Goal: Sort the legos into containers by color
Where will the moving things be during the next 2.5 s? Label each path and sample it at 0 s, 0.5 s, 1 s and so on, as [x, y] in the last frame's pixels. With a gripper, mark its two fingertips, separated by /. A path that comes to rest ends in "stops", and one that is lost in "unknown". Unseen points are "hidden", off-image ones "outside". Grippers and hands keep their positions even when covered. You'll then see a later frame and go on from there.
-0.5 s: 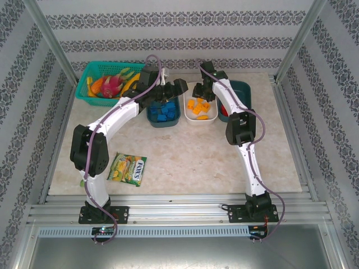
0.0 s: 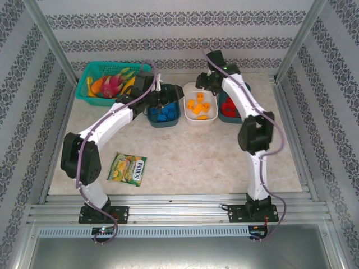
robot's left gripper: [170, 100]/[183, 94] [145, 120]/[162, 115] [101, 134]/[124, 132] [105, 132]/[124, 132] [105, 133]/[124, 132] [105, 128]/[124, 127]
robot's right gripper: [200, 86]/[210, 89] [208, 119]/[228, 120] [234, 130]/[255, 133] [235, 124]/[255, 126] [237, 126]/[256, 128] [236, 121]/[256, 123]

